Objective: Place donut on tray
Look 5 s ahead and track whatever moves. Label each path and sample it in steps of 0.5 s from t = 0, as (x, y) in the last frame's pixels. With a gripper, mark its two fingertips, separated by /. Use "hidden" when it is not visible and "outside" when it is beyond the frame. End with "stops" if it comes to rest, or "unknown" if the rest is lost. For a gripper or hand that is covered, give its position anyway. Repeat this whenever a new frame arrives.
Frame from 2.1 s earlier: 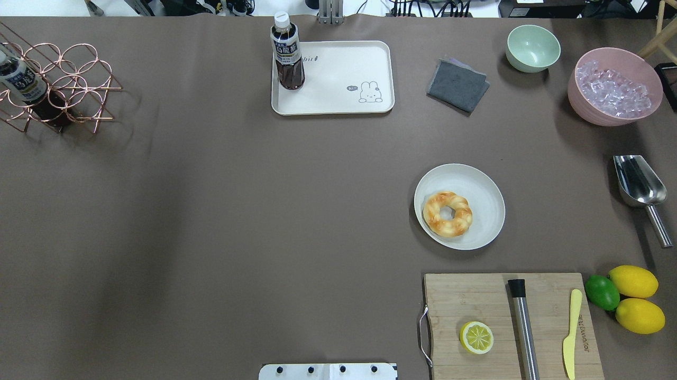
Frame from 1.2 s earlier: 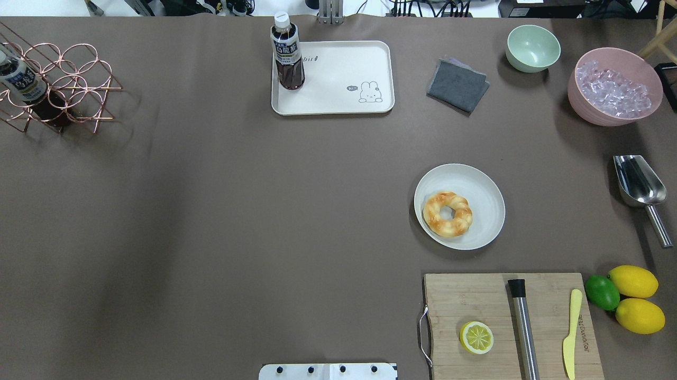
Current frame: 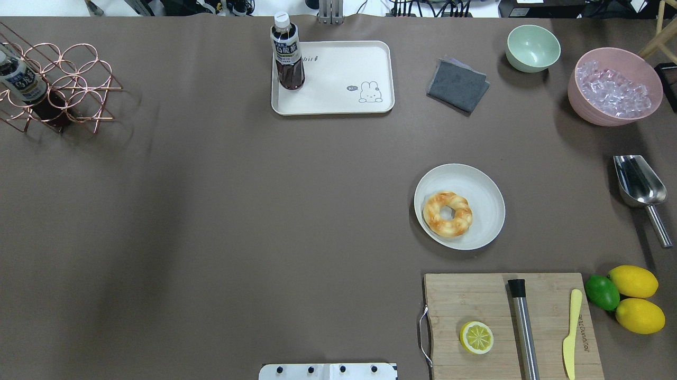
black robot gripper: outside outside outside outside outside outside (590, 163)/(633, 165) (565, 171)/(607, 174) (525, 185)/(566, 189) (485, 199)/(525, 204) (484, 201)/(524, 206)

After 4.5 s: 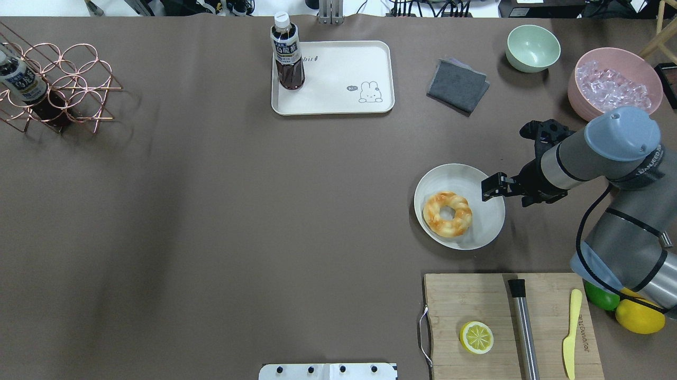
white round plate: (459, 207) (459, 207) (459, 207) (459, 207) (459, 207) (455, 193) (449, 170) (432, 143) (396, 98) (370, 72) (355, 63)
golden donut: (447, 214) (447, 214) (447, 214) (447, 214) (447, 214) (443, 200) (435, 175) (419, 148) (383, 103) (358, 76) (344, 67)
black robot gripper: (483, 199)/(524, 205) (484, 201)/(524, 206) (485, 203)/(523, 208) (492, 205)/(513, 208) (493, 205)/(511, 208) (495, 196)/(503, 198) (491, 178)/(496, 180) (474, 151)/(479, 154) (435, 109)/(440, 111) (407, 83)/(412, 85) (391, 75)/(395, 77)

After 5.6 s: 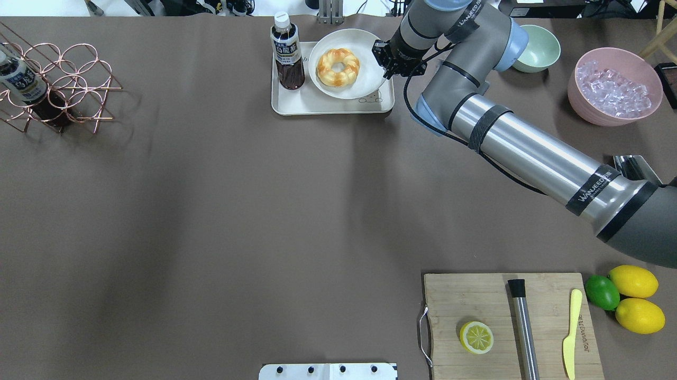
black robot gripper: (384, 76)/(388, 78) (378, 68)/(398, 79) (413, 66)/(445, 80) (450, 65)/(494, 80) (539, 106)/(588, 113) outside outside outside outside outside outside

